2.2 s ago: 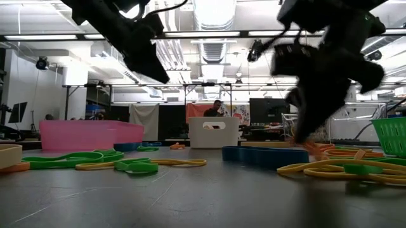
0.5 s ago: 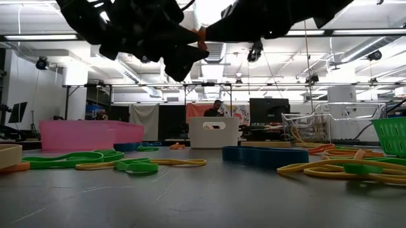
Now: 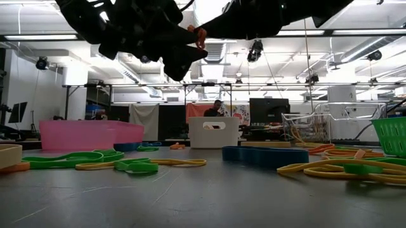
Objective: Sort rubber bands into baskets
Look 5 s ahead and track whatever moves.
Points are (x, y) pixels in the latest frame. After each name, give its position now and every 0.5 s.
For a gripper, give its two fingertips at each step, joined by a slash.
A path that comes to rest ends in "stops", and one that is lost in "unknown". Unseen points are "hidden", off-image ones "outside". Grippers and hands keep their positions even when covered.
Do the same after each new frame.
twisted orange rubber band: (199, 37) (200, 42) (193, 71) (115, 106) hidden hidden hidden hidden hidden hidden hidden
long yellow rubber band: (142, 164) (142, 164) (142, 164) (142, 164) (142, 164) (142, 164) (142, 164) (142, 164) (143, 154) (175, 113) (226, 117)
left gripper: (198, 38)/(207, 54) (202, 44)/(206, 51) (193, 73)/(193, 77) (117, 106)/(114, 108) (119, 90)/(116, 91) (121, 73)/(119, 75) (124, 57)/(121, 59) (121, 56)/(119, 58) (122, 56)/(120, 58) (126, 53)/(123, 56) (128, 51)/(126, 54)
right gripper: (193, 30)/(195, 35) (192, 32)/(194, 37) (194, 39)/(197, 46) (195, 42)/(200, 51) (183, 58)/(189, 68) (171, 74)/(178, 85) (159, 90)/(167, 102) (164, 158)/(171, 163) (164, 144)/(168, 148) (181, 70)/(184, 74) (227, 80)/(233, 82)

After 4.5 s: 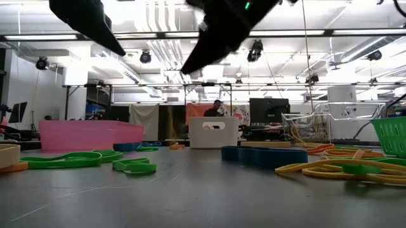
long yellow rubber band: (175, 113) (226, 117) (277, 121) (307, 126) (307, 130) (307, 134) stops
green rubber band: (103, 154) (103, 154) (103, 154) (103, 154) (103, 153) (102, 152) (103, 153) (101, 153) (101, 153) (101, 152) (114, 137)
left gripper: (126, 53)/(123, 56) (128, 51)/(126, 54) (131, 49)/(129, 52) (128, 64)/(124, 67) (116, 105)/(107, 108) (104, 146)/(90, 148) (105, 147)/(98, 148) (112, 130)/(107, 132) (106, 135)/(101, 136) (104, 151)/(100, 151) (123, 130)/(120, 132)
right gripper: (181, 70)/(184, 74) (227, 80)/(233, 82) (273, 90)/(281, 89) (295, 94)/(305, 93) (282, 91)/(291, 91) (268, 88)/(278, 90) (252, 79)/(262, 82) (236, 74)/(246, 79) (232, 80)/(242, 85) (231, 80)/(241, 85) (214, 82)/(224, 88)

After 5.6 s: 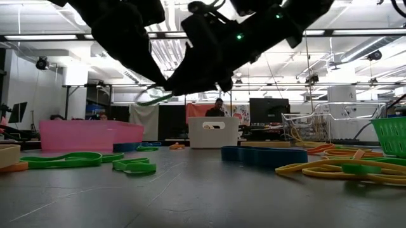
green rubber band: (155, 96) (170, 111) hidden hidden hidden hidden hidden hidden hidden hidden hidden
green rubber band: (43, 160) (43, 160) (43, 160) (43, 160) (43, 160) (43, 160) (43, 160) (43, 160) (78, 118) (121, 65) (152, 32)
left gripper: (167, 83)/(164, 85) (168, 81)/(165, 84) (154, 90)/(146, 92) (128, 100)/(118, 99) (101, 109)/(89, 105) (81, 123)/(66, 119) (65, 140)/(45, 137) (49, 156)/(24, 155) (86, 110)/(68, 110) (136, 47)/(127, 51) (170, 7)/(167, 13)
right gripper: (163, 87)/(173, 96) (170, 95)/(175, 99) (279, 85)/(282, 86) (332, 87)/(336, 87) (365, 93)/(370, 93) (354, 86)/(359, 88) (313, 70)/(318, 76) (273, 54)/(278, 64) (238, 48)/(244, 59) (205, 44)/(213, 54) (171, 36)/(180, 47)

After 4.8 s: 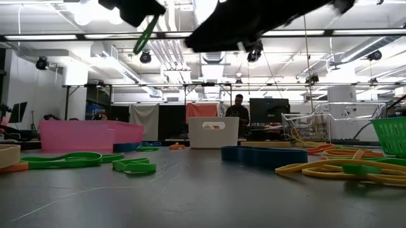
green rubber band: (147, 34) (160, 30) (168, 37) (232, 79) hidden hidden hidden hidden hidden hidden hidden
orange rubber band: (316, 149) (316, 149) (316, 149) (316, 149) (316, 149) (316, 149) (316, 149) (316, 149) (316, 149) (313, 149) (284, 132)
left gripper: (166, 10)/(162, 15) (177, 4)/(175, 10) (178, 13)/(176, 18) (163, 45)/(160, 48) (163, 48)/(160, 51) (163, 49)/(160, 52) (163, 49)/(160, 53) (163, 49)/(160, 53) (163, 51)/(159, 54) (163, 51)/(160, 55) (165, 48)/(162, 53)
right gripper: (185, 42)/(193, 52) (151, 27)/(159, 40) (156, 37)/(158, 44) (233, 77)/(237, 80) outside outside outside (298, 89)/(305, 98) (292, 145)/(301, 141) (292, 150)/(298, 150) (268, 126)/(272, 128)

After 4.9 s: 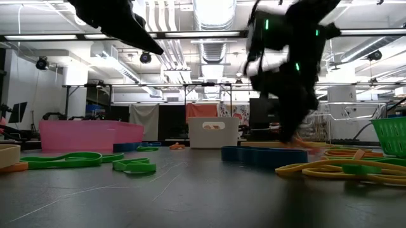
orange rubber band: (301, 145) (219, 78) (180, 47) (175, 41) (172, 53) (154, 75) (126, 104) hidden hidden hidden hidden
left gripper: (164, 52)/(161, 55) (168, 33)/(166, 45) (174, 31)/(173, 43) (176, 45)/(173, 50) (171, 53)/(168, 57) (156, 75)/(153, 79) (126, 99)/(123, 101) (120, 104)/(115, 105) (113, 108)/(107, 109) (122, 115)/(114, 115) (139, 99)/(133, 101)
right gripper: (282, 141)/(287, 142) (209, 63)/(212, 68) (170, 24)/(172, 31) (169, 22)/(170, 30) (173, 37)/(176, 45) (184, 53)/(191, 64) (189, 61)/(198, 74) (190, 65)/(199, 76) (192, 68)/(200, 79) (199, 78)/(207, 90) (223, 101)/(231, 110)

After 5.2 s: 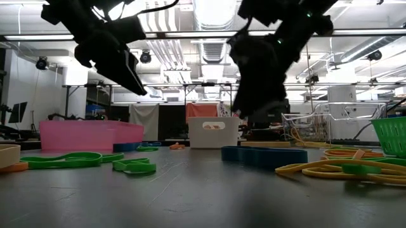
wide blue rubber band: (265, 156) (265, 156) (266, 155) (232, 131) (205, 113) (193, 110) (156, 87) (81, 51) (14, 27) hidden hidden
left gripper: (147, 93)/(140, 95) (157, 89)/(154, 92) (166, 91)/(163, 94) (178, 85)/(178, 93) (185, 81)/(187, 91) (185, 80)/(186, 88) (164, 48)/(162, 54) outside outside outside outside
right gripper: (232, 111)/(241, 118) (244, 150)/(254, 153) (243, 148)/(248, 149) (206, 102)/(210, 106) (184, 73)/(187, 78) (182, 70)/(185, 76) (184, 71)/(190, 77) (186, 70)/(194, 77) stops

